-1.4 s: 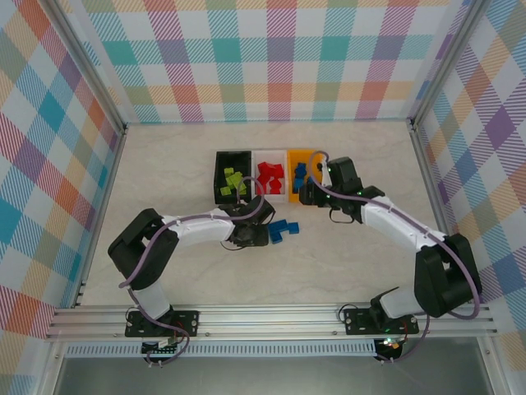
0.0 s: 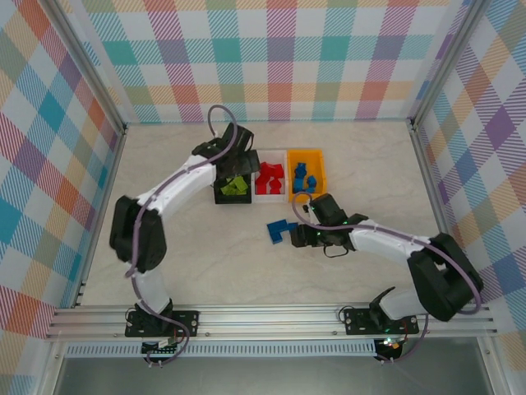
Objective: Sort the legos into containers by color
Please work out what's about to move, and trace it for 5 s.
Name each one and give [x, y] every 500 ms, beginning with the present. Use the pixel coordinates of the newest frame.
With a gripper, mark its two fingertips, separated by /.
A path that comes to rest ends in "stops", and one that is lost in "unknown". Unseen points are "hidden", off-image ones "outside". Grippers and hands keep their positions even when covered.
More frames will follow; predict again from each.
small blue lego brick: [293, 228] hidden hidden hidden hidden [297, 171] [297, 171] hidden hidden hidden [297, 171]
small blue lego brick: [276, 237] [276, 237] [276, 237] [276, 237] [276, 237] hidden hidden hidden hidden [306, 175] [306, 175]
robot's left gripper: [223, 171]/[252, 164] [213, 213]/[243, 207] [201, 232]/[230, 224] [206, 237]/[234, 228] [229, 242]/[257, 240] [261, 238]/[282, 239] [264, 237]/[274, 239] [279, 223]/[288, 224] [300, 166]/[309, 166] [292, 167]/[316, 166] [237, 195]/[266, 191]
robot's right gripper: [294, 238]/[310, 237] [288, 232]/[301, 229] [295, 225]/[302, 223] [302, 171]/[310, 171] [298, 175]/[315, 175] [308, 195]/[326, 195] [309, 194]/[326, 195] [317, 195]/[335, 197] [321, 199]/[338, 201] [312, 204]/[330, 205] [276, 229]/[297, 224]

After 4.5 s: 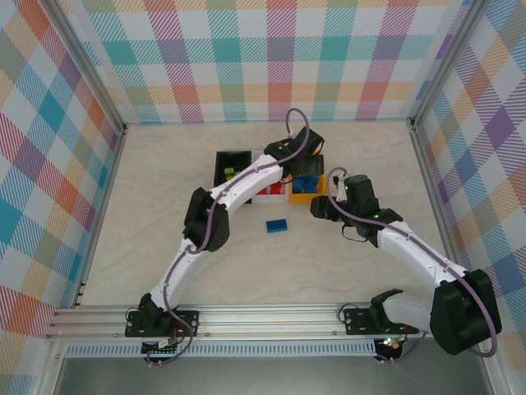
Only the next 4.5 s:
long blue lego brick: [277, 225] [277, 225] hidden hidden hidden [302, 183] stops
robot's left gripper: [292, 167]/[316, 166] [238, 194]/[267, 190] [208, 222]/[238, 216] [205, 224]/[234, 218] [199, 225]/[229, 218] [196, 226]/[226, 219] [182, 204]/[215, 197] [154, 195]/[183, 189] [158, 202]/[186, 197] [160, 200]/[187, 195]
robot's right gripper: [313, 204]/[330, 205] [276, 229]/[297, 225] [263, 230]/[288, 222] [268, 228]/[284, 222] [285, 188]/[303, 186] [290, 174]/[314, 174] [302, 163]/[330, 164] [322, 181]/[351, 185] [354, 187]/[384, 192] [352, 192]/[380, 194]

